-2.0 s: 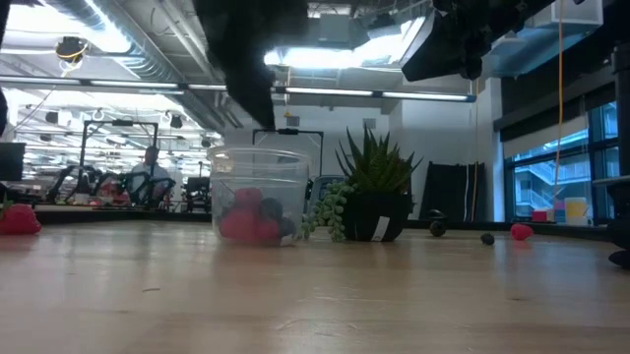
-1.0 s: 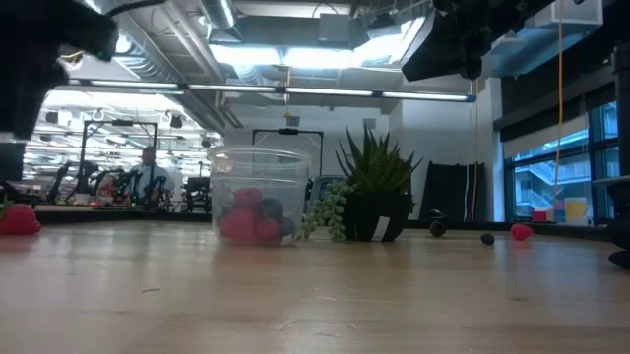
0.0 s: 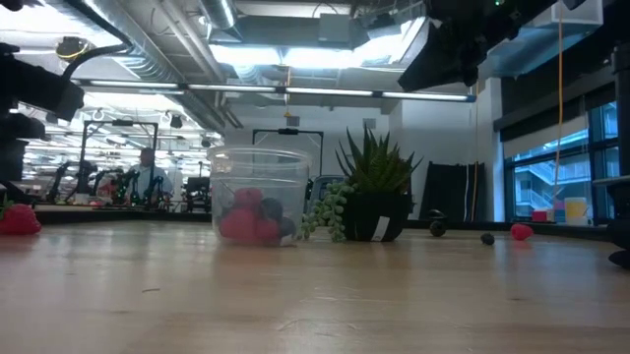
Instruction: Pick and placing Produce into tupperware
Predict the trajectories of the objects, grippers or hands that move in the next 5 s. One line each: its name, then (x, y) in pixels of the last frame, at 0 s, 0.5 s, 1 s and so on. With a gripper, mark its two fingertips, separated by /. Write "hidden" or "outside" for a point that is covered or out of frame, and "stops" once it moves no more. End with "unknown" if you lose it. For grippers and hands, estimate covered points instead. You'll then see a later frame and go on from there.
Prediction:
dark purple berry: hidden hidden hidden hidden (132, 111) (234, 131) (259, 162) (263, 172) (267, 194) (263, 207) (262, 209)
robot's left gripper: outside outside outside outside (157, 96)/(153, 89) (253, 115)/(253, 111) (257, 184)/(256, 183) (262, 183)/(262, 182) (267, 182)/(266, 178) (197, 93)/(191, 80) (117, 56)/(114, 40)
robot's right gripper: (399, 85)/(403, 90) (394, 81)/(397, 87) (394, 81)/(397, 87) (393, 80)/(396, 86) (387, 69)/(390, 76) (387, 68)/(390, 75) (388, 70)/(391, 77) stops

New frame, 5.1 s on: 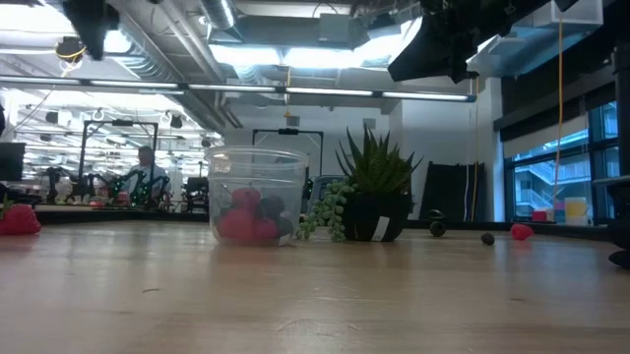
red strawberry: (18, 219) (18, 219) (18, 219) (18, 219) (19, 220) (34, 210) (71, 185) (136, 157) (242, 125) (259, 161) (260, 174)
robot's left gripper: (100, 60)/(98, 45) (65, 97)/(66, 92) (46, 179)/(46, 179) (23, 207)/(22, 214) (7, 227)/(2, 237) (9, 231)/(6, 238) (21, 228)/(19, 233) (171, 125)/(174, 113) (263, 110)/(264, 98) (255, 183)/(256, 180) (257, 179)/(257, 175)

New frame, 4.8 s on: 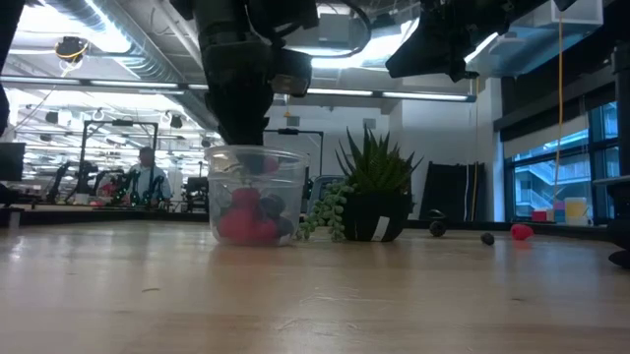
red strawberry: (260, 162) (260, 191) stops
small dark blueberry: (487, 239) (487, 239) (487, 239) (487, 239) (487, 239) (487, 239) (487, 239) (487, 239) (486, 238) (485, 238) (482, 200)
robot's left gripper: (257, 180)/(258, 175) (258, 180)/(257, 175) (294, 91)/(300, 71) (277, 40)/(285, 18) (248, 97)/(250, 73) (223, 126)/(229, 106) (212, 129)/(222, 112) stops
robot's right gripper: (387, 68)/(389, 75) (387, 68)/(389, 75) (404, 59)/(406, 68) (465, 104)/(463, 111) (479, 150)/(475, 152) (495, 199)/(486, 199) (488, 201)/(481, 204) (491, 241)/(484, 237) (491, 253)/(485, 248) (490, 253)/(488, 251) (494, 237)/(493, 236)

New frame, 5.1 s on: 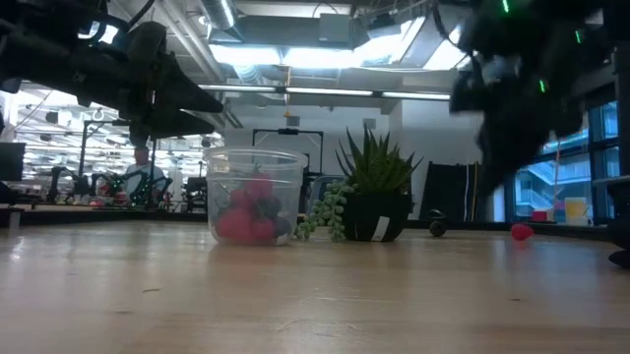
small dark blueberry: (481, 191) hidden hidden (259, 138) (258, 172) (257, 206) (257, 211) stops
robot's right gripper: (480, 205)/(478, 204) (358, 16)/(358, 20) (280, 62)/(280, 66) (259, 146)/(260, 148) (261, 159)/(262, 162) (260, 158)/(262, 163) (260, 133)/(264, 143) (299, 59)/(300, 74) (420, 54)/(420, 63) (416, 105)/(428, 113) (433, 169)/(452, 169)

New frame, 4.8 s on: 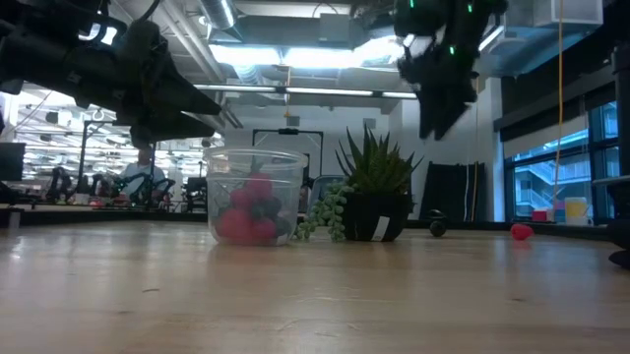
blackberry: (437, 228) (437, 228) (437, 228) (436, 228) (435, 229) (433, 207) (379, 176) (312, 144) (262, 136) (272, 176) (282, 206)
robot's left gripper: (215, 132)/(220, 113) (215, 132)/(220, 113) (215, 132)/(220, 113) (215, 132)/(220, 113) (215, 132)/(220, 113) (215, 132)/(220, 113) (215, 133)/(220, 114) (213, 137)/(218, 119) (206, 151)/(211, 136) stops
robot's right gripper: (421, 139)/(436, 140) (434, 196)/(458, 199) (427, 223)/(450, 223) (427, 243)/(446, 241) (432, 243)/(441, 242) (439, 227)/(445, 226) (363, 86)/(367, 92) (290, 59)/(294, 66) (261, 137)/(267, 141) (271, 173)/(277, 177) (269, 172)/(277, 177)

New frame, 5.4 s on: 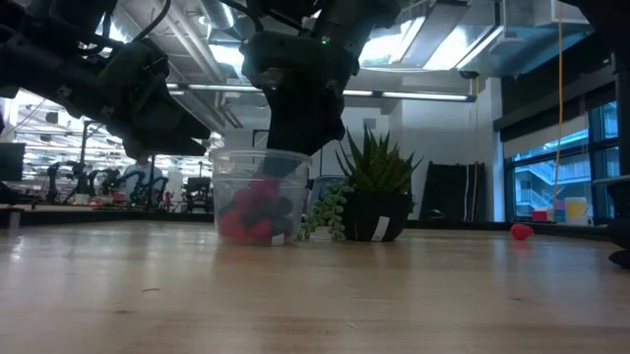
red raspberry: (522, 232) (522, 232) (522, 232) (522, 232) (522, 232) (522, 232) (521, 232) (521, 232) (521, 232) (458, 160) (356, 39)
robot's right gripper: (268, 172)/(278, 177) (280, 105)/(293, 118) (444, 55)/(458, 60) (499, 130)/(519, 130) (491, 196)/(522, 196) (486, 218)/(525, 221) (488, 234)/(529, 239) (501, 243)/(530, 244) (508, 243)/(522, 244) (450, 188)/(461, 191) (346, 31)/(352, 41)

